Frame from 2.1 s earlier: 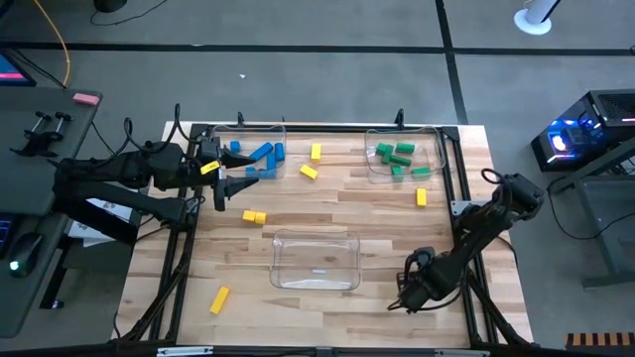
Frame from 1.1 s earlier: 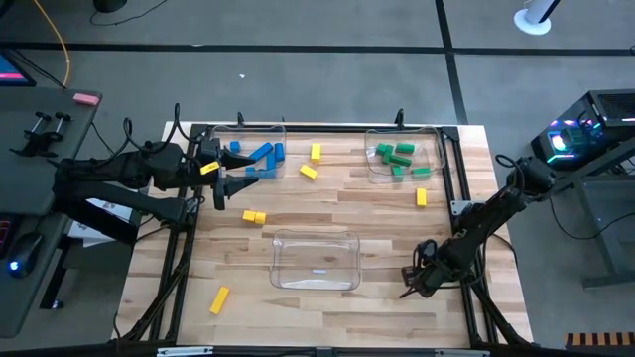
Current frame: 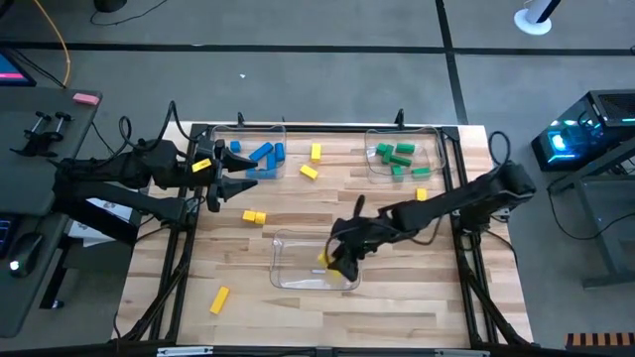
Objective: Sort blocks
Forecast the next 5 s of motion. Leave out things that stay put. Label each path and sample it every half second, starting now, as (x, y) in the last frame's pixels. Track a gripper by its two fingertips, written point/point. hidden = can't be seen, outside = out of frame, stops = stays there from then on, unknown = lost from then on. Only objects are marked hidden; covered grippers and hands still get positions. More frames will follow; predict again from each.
long yellow block: (329, 266) (315, 276) (307, 282) stops
flat yellow block: (421, 197) hidden hidden (420, 198) (416, 200) (412, 202) (372, 220) (334, 250) (332, 273) stops
robot's left gripper: (258, 164)/(257, 181) (258, 165)/(257, 181) (258, 166)/(257, 183) (258, 167)/(257, 183) (258, 166)/(257, 183) (258, 166)/(257, 183) (258, 166)/(257, 183) (258, 166)/(257, 183) (258, 166)/(257, 183) (236, 194)/(242, 210) (249, 203)/(247, 219)
robot's right gripper: (329, 267)/(332, 257) (359, 231)/(369, 217) (414, 207)/(430, 207) (412, 194)/(428, 193) (411, 197)/(426, 196) (405, 202)/(414, 200) (351, 200)/(356, 198) (326, 255)/(328, 248) (320, 240)/(323, 224) (323, 192)/(328, 175) (325, 191)/(329, 174)

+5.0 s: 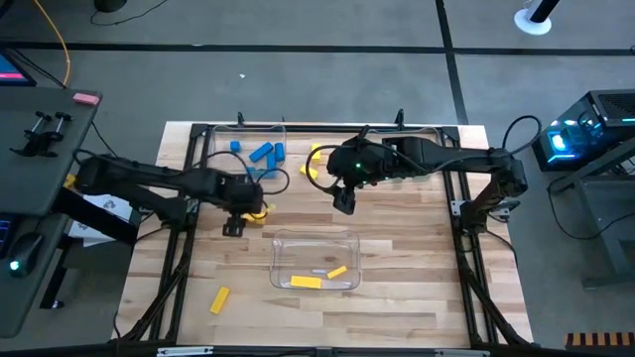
yellow cube: (249, 215) (249, 215) (249, 215) (250, 215) hidden (287, 215) (300, 236) (307, 246) stops
robot's left gripper: (249, 203)/(247, 219) (256, 206)/(251, 221) (251, 210)/(247, 224) (251, 210)/(247, 224) (252, 203)/(251, 208) (288, 225)/(286, 231) (294, 241)/(289, 255) (265, 202)/(274, 212) (255, 209)/(269, 212) (255, 211)/(269, 214) (256, 217)/(269, 220)
robot's right gripper: (325, 191)/(329, 174) (325, 191)/(329, 175) (325, 191)/(329, 175) (325, 191)/(329, 175) (329, 188)/(333, 170) (336, 175)/(341, 158) stops

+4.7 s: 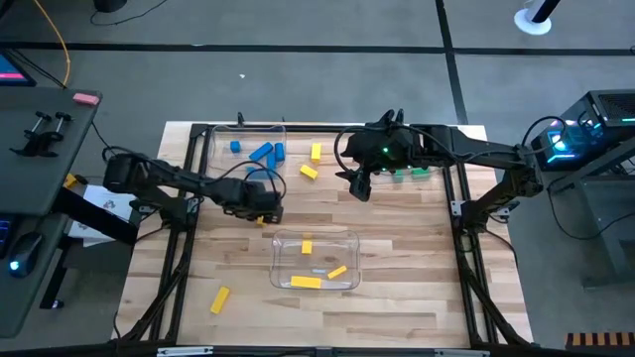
yellow cube: (262, 219) (272, 204) (282, 188) (287, 227) (285, 266) (284, 278) stops
long flat yellow block: (219, 299) (219, 299) (219, 299) (219, 299) (219, 299) hidden hidden hidden (229, 243) (273, 235) (320, 248)
robot's left gripper: (255, 214)/(268, 216) (256, 217)/(267, 220) (271, 195)/(276, 198) (285, 241)/(285, 247) (285, 244)/(284, 257) (223, 276)/(233, 287) (212, 293)/(225, 301) (214, 298)/(227, 305) (222, 285)/(225, 286) (274, 220)/(275, 224) (315, 236)/(314, 247)

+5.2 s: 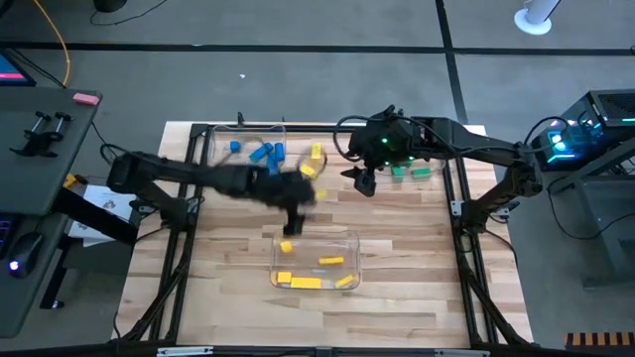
yellow rectangular block: (309, 172) (309, 172) (309, 172) (308, 174) (308, 180) (309, 195) (300, 254) (304, 252) stops
robot's left gripper: (314, 205)/(315, 220) (305, 151)/(310, 164) (314, 165)/(309, 177) (307, 168)/(300, 179) (306, 178)/(305, 181) (316, 182)/(316, 186) (301, 252)/(299, 257) (319, 189)/(320, 208) (315, 131)/(327, 139) (307, 142)/(320, 147) (307, 145)/(320, 149)
robot's right gripper: (342, 173)/(346, 156) (355, 165)/(359, 148) stops

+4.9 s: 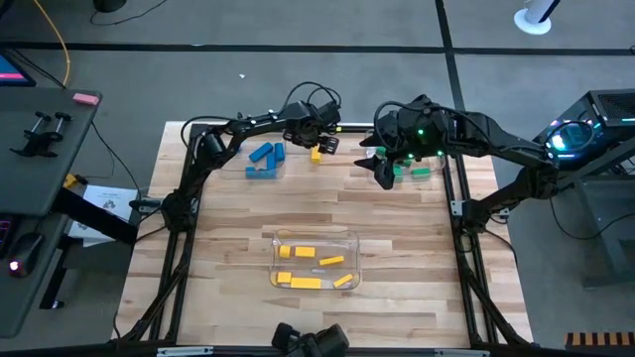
yellow rectangular block: (316, 153) (316, 153) (317, 154) (317, 154) (316, 154) (324, 143) (314, 200) (304, 250) (302, 263) stops
robot's left gripper: (307, 145)/(320, 150) (314, 145)/(326, 151) (313, 149)/(326, 154) (313, 146)/(326, 151) (311, 152)/(323, 157) (319, 147)/(322, 150) (320, 185)/(321, 190) (297, 257)/(296, 263) (291, 228)/(286, 247) (260, 184)/(261, 194) (254, 192)/(254, 192)
robot's right gripper: (355, 162)/(360, 146) (355, 163)/(360, 146) (355, 163)/(360, 146) (355, 163)/(360, 146) (355, 163)/(360, 146) (355, 163)/(360, 146) (355, 163)/(360, 146) (356, 163)/(360, 147) (355, 163)/(361, 147) (355, 162)/(361, 148) (374, 178)/(376, 172)

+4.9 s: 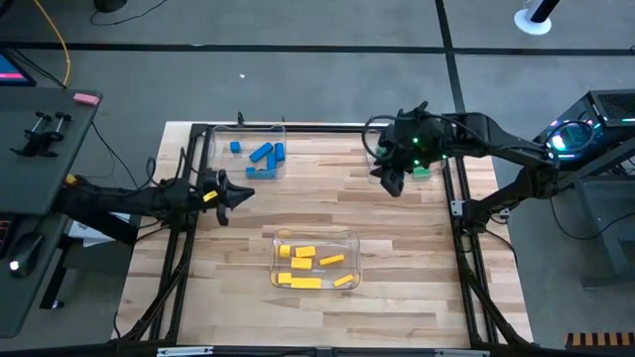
robot's right gripper: (369, 173)/(373, 164) (397, 202)/(397, 202) (383, 200)/(383, 200) (386, 209)/(386, 209) (386, 220)/(386, 220) (400, 212)/(400, 212) stops

